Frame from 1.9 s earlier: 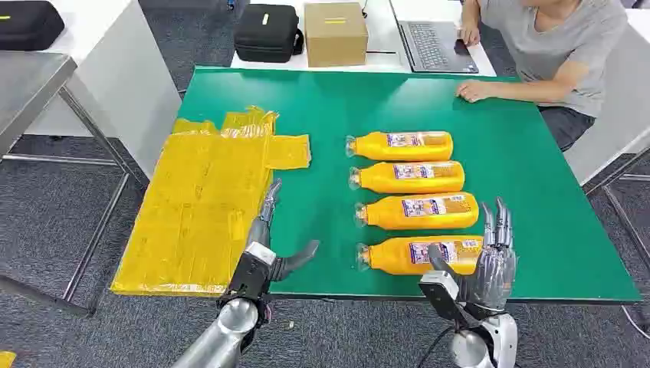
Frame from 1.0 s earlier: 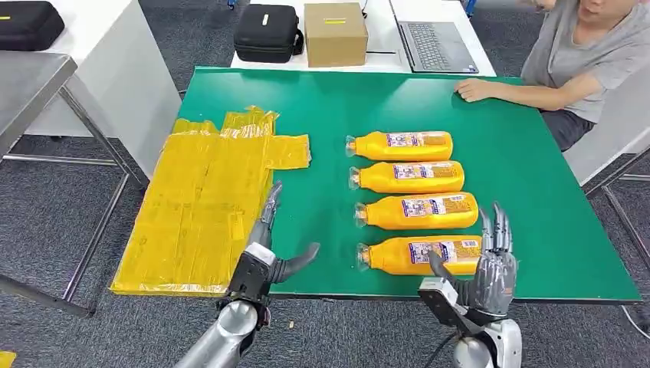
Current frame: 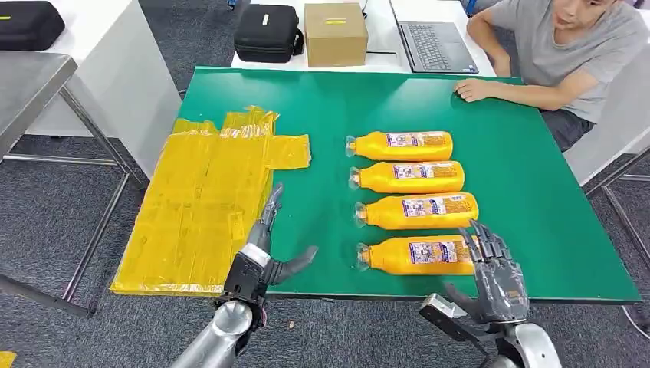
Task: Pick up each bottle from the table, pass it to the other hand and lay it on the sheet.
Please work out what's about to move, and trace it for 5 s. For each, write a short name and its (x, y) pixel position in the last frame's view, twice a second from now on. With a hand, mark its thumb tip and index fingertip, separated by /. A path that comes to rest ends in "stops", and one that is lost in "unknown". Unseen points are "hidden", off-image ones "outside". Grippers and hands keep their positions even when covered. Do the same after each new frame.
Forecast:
right robot hand: (447, 285)/(461, 229) (454, 282)/(465, 224) (458, 276)/(465, 219) (447, 274)/(454, 216) (442, 276)/(450, 221) (459, 276)/(461, 222) (469, 280)/(469, 226) (466, 281)/(468, 226) (460, 275)/(464, 221) (455, 271)/(462, 218) (452, 266)/(461, 218)

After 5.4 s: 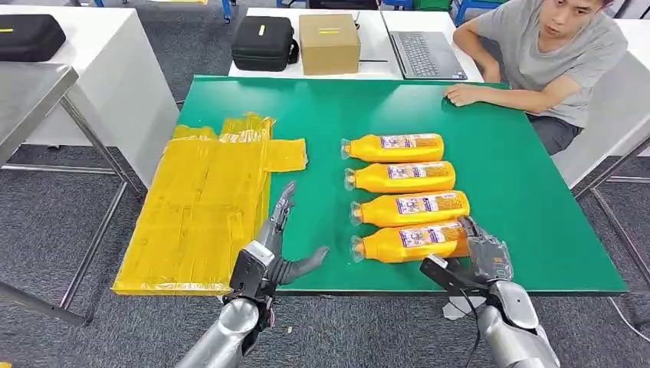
orange detergent bottle: (417, 242) (415, 240) (412, 243) (402, 247) (402, 247) (407, 249) (412, 250) (410, 248) (396, 246) (386, 244) (383, 243)
left robot hand: (327, 248)/(295, 182) (329, 251)/(298, 183) (332, 252)/(301, 184) (336, 246)/(303, 180) (339, 242)/(305, 179) (339, 246)/(306, 181) stops
right robot hand: (450, 263)/(460, 218) (449, 263)/(459, 218) (450, 268)/(459, 223) (442, 276)/(451, 232) (442, 277)/(451, 233) (452, 278)/(462, 230) (463, 278)/(473, 226) (465, 275)/(475, 224) (439, 274)/(456, 224) (422, 272)/(443, 223) (415, 270)/(426, 220)

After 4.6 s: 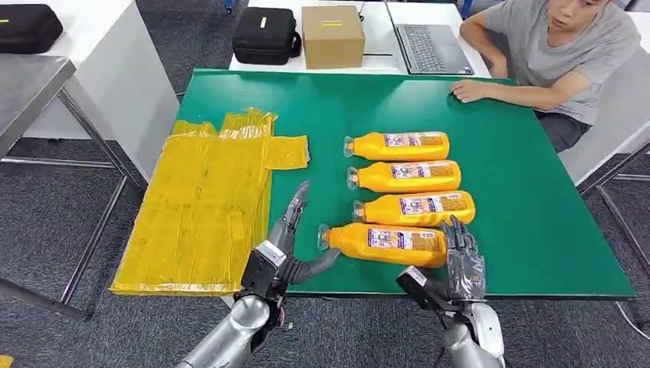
orange detergent bottle: (386, 244) (382, 243) (381, 244) (381, 243) (380, 243) (380, 242) (382, 240) (390, 230) (405, 218) (420, 215) (434, 212)
left robot hand: (338, 249)/(309, 181) (340, 251)/(312, 182) (341, 253)/(314, 183) (342, 252)/(316, 182) (344, 251)/(318, 180) (345, 250)/(320, 178) (348, 249)/(321, 177) (348, 247)/(320, 176) (345, 245)/(315, 175) (338, 239)/(305, 175) (341, 239)/(312, 183)
right robot hand: (421, 272)/(443, 223) (412, 270)/(420, 220) (402, 270)/(406, 221) (398, 269)/(404, 219) (398, 267)/(402, 224) (399, 266)/(400, 228) (401, 265)/(403, 228) (408, 260)/(418, 224) (417, 254)/(437, 221) (424, 256)/(450, 224) (433, 251)/(466, 221)

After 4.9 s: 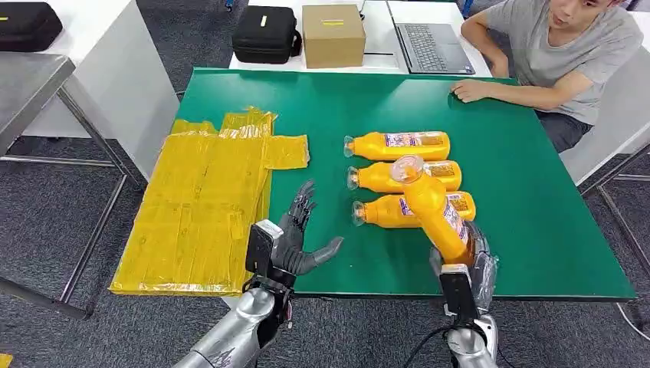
orange detergent bottle: (435, 212) (434, 210) (432, 208) (416, 204) (400, 201) (391, 201) (383, 202) (373, 203) (364, 203) (356, 201) (337, 203)
left robot hand: (341, 239)/(312, 182) (340, 241)/(311, 185) (342, 243)/(315, 188) (357, 251)/(332, 193) (365, 252)/(341, 193) (364, 247)/(339, 190) (364, 245)/(336, 188) (366, 244)/(337, 189) (369, 243)/(337, 189) (367, 243)/(339, 195) (364, 240)/(331, 189)
right robot hand: (434, 252)/(466, 222) (433, 248)/(465, 218) (429, 244)/(463, 213) (414, 240)/(448, 208) (401, 238)/(434, 204) (395, 239)/(427, 205) (387, 241)/(419, 206) (377, 246)/(407, 205) (368, 250)/(396, 204) (361, 244)/(388, 203) (348, 253)/(371, 204)

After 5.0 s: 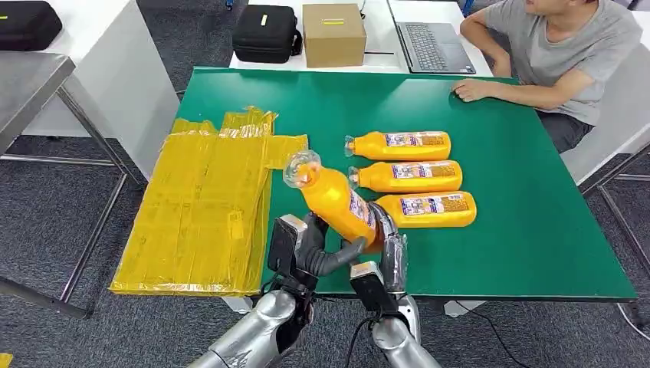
orange detergent bottle: (337, 203) (337, 212) (339, 218) (331, 212) (324, 204) (306, 196) (279, 193) (250, 197) (220, 205) (199, 211) (212, 215)
left robot hand: (364, 240)/(331, 189) (363, 237)/(331, 185) (367, 238)/(334, 185) (358, 224)/(324, 185) (351, 214)/(315, 182) (331, 207)/(291, 174) (287, 215)/(277, 169) (252, 224)/(259, 173) (227, 228)/(231, 181) (211, 233)/(211, 189) (223, 237)/(225, 194)
right robot hand: (348, 253)/(371, 204) (348, 258)/(369, 210) (349, 262)/(371, 214) (341, 257)/(363, 209) (333, 256)/(367, 202) (335, 256)/(379, 208) (348, 262)/(395, 223) (354, 266)/(403, 229) stops

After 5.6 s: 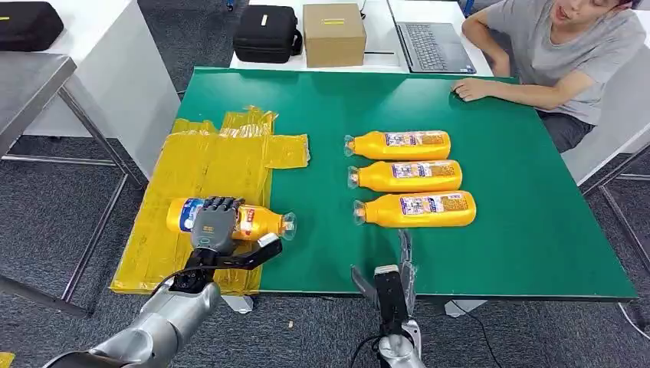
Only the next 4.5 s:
orange detergent bottle: (227, 220) (232, 220) (236, 221) (238, 222) (238, 222) (238, 215) (239, 177) (240, 138) (241, 118) (242, 116)
orange detergent bottle: (418, 210) (418, 210) (418, 210) (418, 210) (418, 210) (418, 210) (418, 210) (418, 210) (418, 210) (426, 245)
left robot hand: (238, 242)/(243, 200) (249, 244)/(254, 197) (260, 246)/(265, 193) (281, 245)/(283, 190) (309, 242)/(306, 185) (331, 240)/(321, 181) (327, 238)/(303, 176) (323, 236)/(286, 172) (318, 237)/(275, 172) (320, 237)/(276, 170)
right robot hand: (354, 267)/(401, 231) (355, 267)/(402, 231) (356, 267)/(404, 231) (358, 264)/(407, 226) (361, 258)/(412, 219) (364, 253)/(418, 212) (367, 250)/(423, 207) (370, 247)/(429, 202) (371, 246)/(432, 200) (372, 248)/(423, 198)
human hand on the left: (509, 73)/(503, 79) (498, 89)/(490, 106) (487, 105)/(476, 132) (486, 111)/(475, 137) (491, 112)/(481, 129) (479, 115)/(469, 122) (395, 125)/(387, 122) (311, 134)/(305, 122) (321, 150)/(311, 139) (430, 223)/(439, 241)
human hand on the right: (461, 81)/(453, 90) (473, 100)/(465, 108) (486, 118)/(477, 125) (496, 125)/(486, 132) (504, 124)/(493, 131) (513, 132)/(501, 138) (524, 169)/(514, 179) (535, 207)/(527, 220) (538, 221)/(531, 236) (537, 221)/(530, 236)

